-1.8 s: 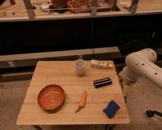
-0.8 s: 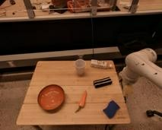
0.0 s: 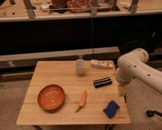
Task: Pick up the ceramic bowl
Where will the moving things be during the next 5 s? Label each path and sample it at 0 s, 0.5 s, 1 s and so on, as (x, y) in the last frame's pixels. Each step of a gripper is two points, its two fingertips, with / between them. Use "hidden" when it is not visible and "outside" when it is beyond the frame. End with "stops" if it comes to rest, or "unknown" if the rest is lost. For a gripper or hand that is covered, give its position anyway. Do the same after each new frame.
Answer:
robot's right gripper: (121, 94)/(116, 76) (116, 94)/(108, 76) (109, 94)/(99, 76) (102, 94)/(91, 77) (99, 93)/(86, 78) (97, 93)/(82, 79) (94, 93)/(79, 80) (92, 92)/(75, 81) (89, 92)/(72, 82) (87, 91)/(69, 82) (85, 90)/(66, 82)

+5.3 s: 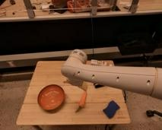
robot's right gripper: (84, 89)/(65, 83) (83, 88)/(64, 83) (82, 88)/(63, 84) (82, 87)/(63, 84) (82, 86)/(62, 85) (81, 85)/(62, 86) (80, 85)/(61, 87) (79, 85)/(61, 89) (76, 86)/(58, 92) (74, 87)/(58, 94) (72, 88)/(57, 96)

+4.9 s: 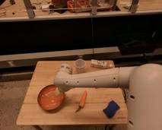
orange ceramic bowl: (51, 98) (51, 98) (51, 98) (51, 98) (51, 98) (52, 102) (52, 102) (53, 101) (54, 100) (55, 100) (55, 99)
robot's right gripper: (72, 87)/(57, 96) (71, 88)/(56, 97) (70, 89)/(55, 98) (69, 90)/(55, 99) (65, 93)/(59, 98) (63, 94)/(62, 95) (63, 93)/(62, 94) (63, 92)/(62, 93) (64, 91)/(63, 91) (64, 89)/(63, 90) (65, 88)/(64, 89)

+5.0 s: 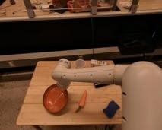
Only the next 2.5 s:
orange ceramic bowl: (55, 99) (56, 98) (56, 97) (57, 96) stops
robot's right gripper: (65, 88)/(64, 89) (65, 87)/(64, 88) (65, 86)/(65, 87) (66, 86)/(65, 86) stops

